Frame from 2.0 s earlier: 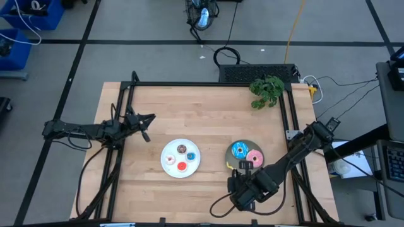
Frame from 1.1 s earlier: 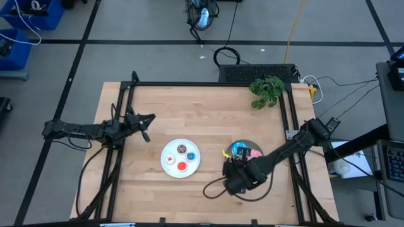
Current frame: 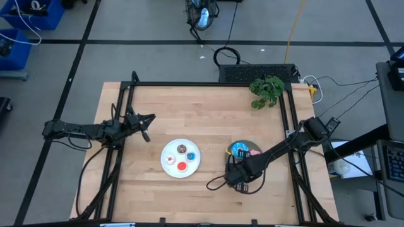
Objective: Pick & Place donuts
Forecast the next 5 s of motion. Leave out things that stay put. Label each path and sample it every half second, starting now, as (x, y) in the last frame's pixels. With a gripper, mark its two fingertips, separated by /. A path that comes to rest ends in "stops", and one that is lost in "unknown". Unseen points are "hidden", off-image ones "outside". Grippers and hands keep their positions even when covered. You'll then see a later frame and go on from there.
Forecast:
robot's left gripper: (156, 114)/(157, 115) (156, 114)/(157, 115) (156, 114)/(157, 115) (156, 114)/(157, 116) (156, 115)/(157, 116) (156, 114)/(156, 116) (157, 119)/(157, 119) (154, 124)/(154, 124) (158, 126)/(158, 126) (161, 127)/(161, 127) (160, 130)/(160, 130)
robot's right gripper: (237, 173)/(237, 172) (238, 178)/(238, 171) (238, 180)/(239, 170) (241, 164)/(242, 156) (244, 156)/(244, 153) (244, 151)/(244, 151) (255, 142)/(255, 142) (264, 140)/(264, 140) (257, 136)/(257, 136) (253, 133)/(253, 133) (253, 133)/(253, 133)

